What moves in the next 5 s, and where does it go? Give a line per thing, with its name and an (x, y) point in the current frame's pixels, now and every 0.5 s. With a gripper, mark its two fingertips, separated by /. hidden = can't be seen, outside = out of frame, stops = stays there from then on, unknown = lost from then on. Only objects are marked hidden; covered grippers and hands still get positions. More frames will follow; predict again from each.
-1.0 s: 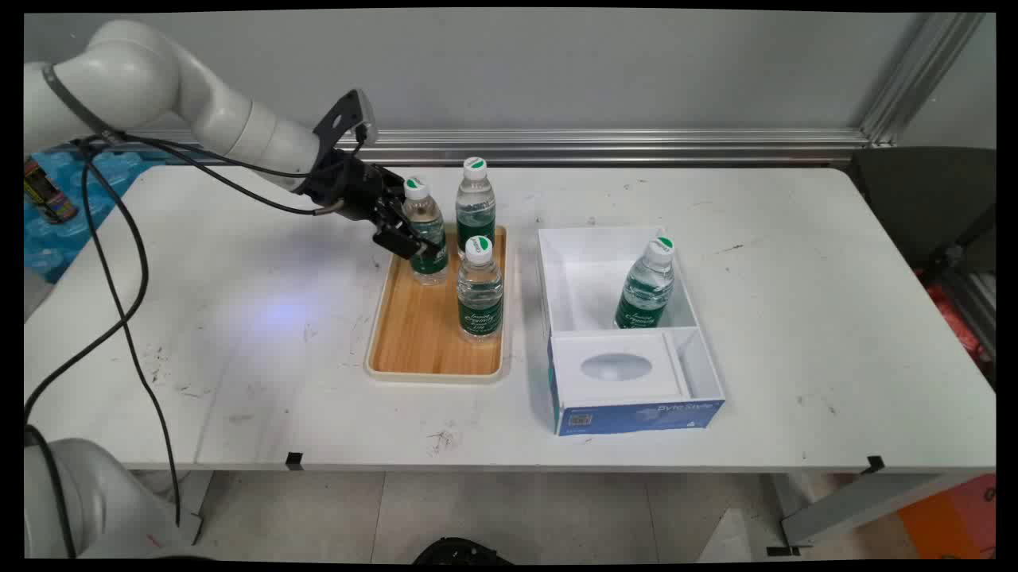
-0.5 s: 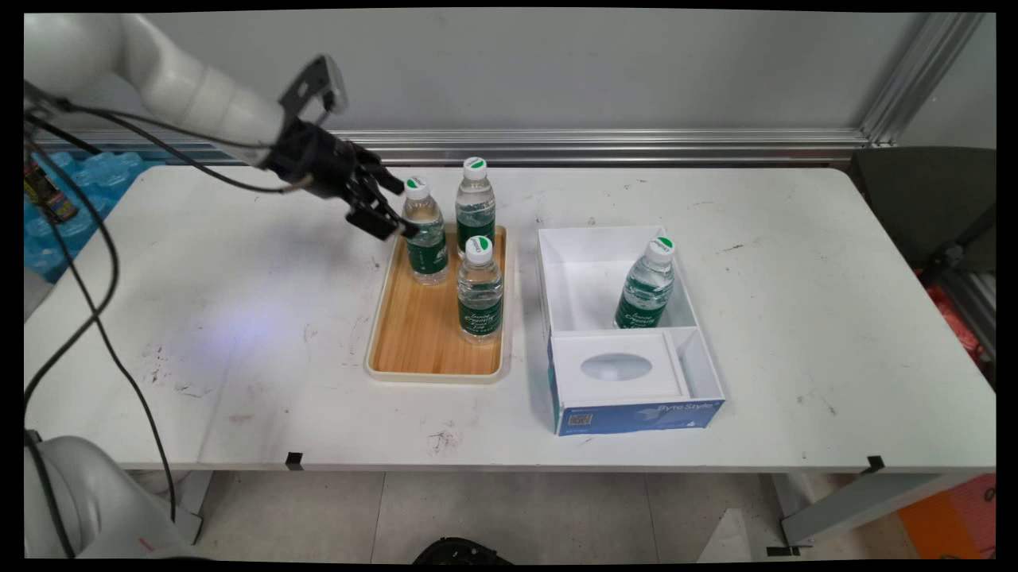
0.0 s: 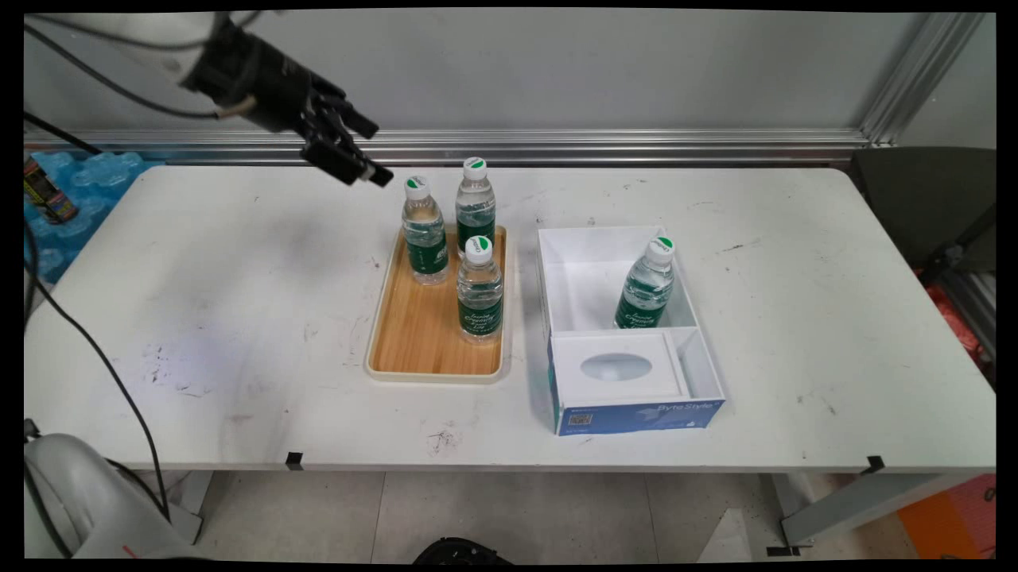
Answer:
water bottle with green label: (644, 292) (644, 292) (644, 292) (644, 292) (644, 292) (644, 292) (645, 288) (650, 257) (617, 207) (548, 159) (460, 159)
black robot gripper: (388, 180)/(375, 132) (434, 157)/(414, 108) (540, 197)/(526, 157) (615, 242)/(610, 205) (651, 280)/(651, 245) (663, 302)/(662, 269) (665, 302)/(663, 272) (672, 271)/(670, 240) (642, 220)/(636, 187) (572, 173)/(562, 139) (480, 172)/(470, 137)

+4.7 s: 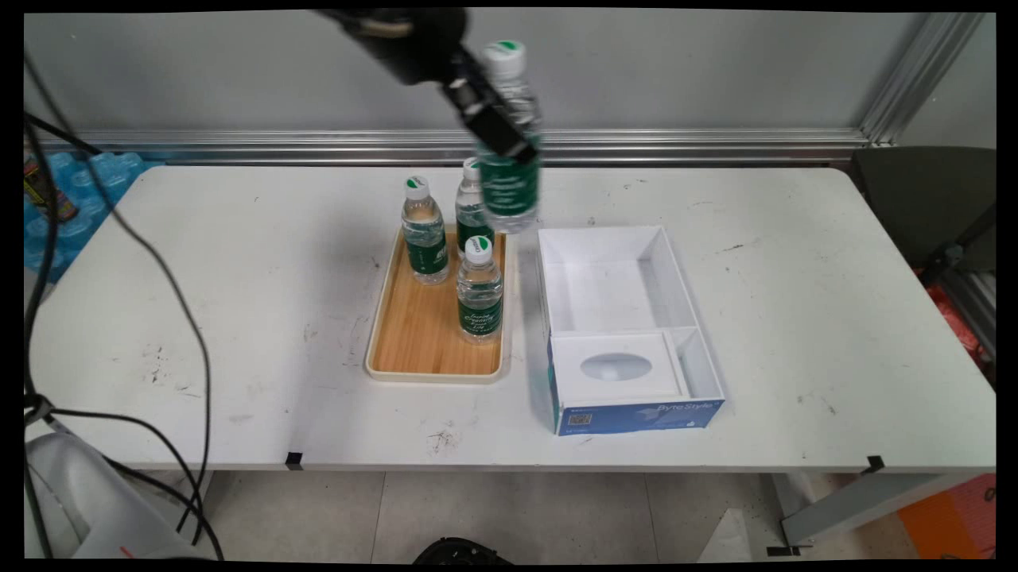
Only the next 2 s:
water bottle with green label: (509, 145) (418, 171) (410, 210) (409, 250) (407, 280)
black robot gripper: (531, 159)/(520, 124) (436, 184)/(426, 148) (424, 222)/(416, 188) (419, 261)/(412, 229) (415, 289)/(409, 259)

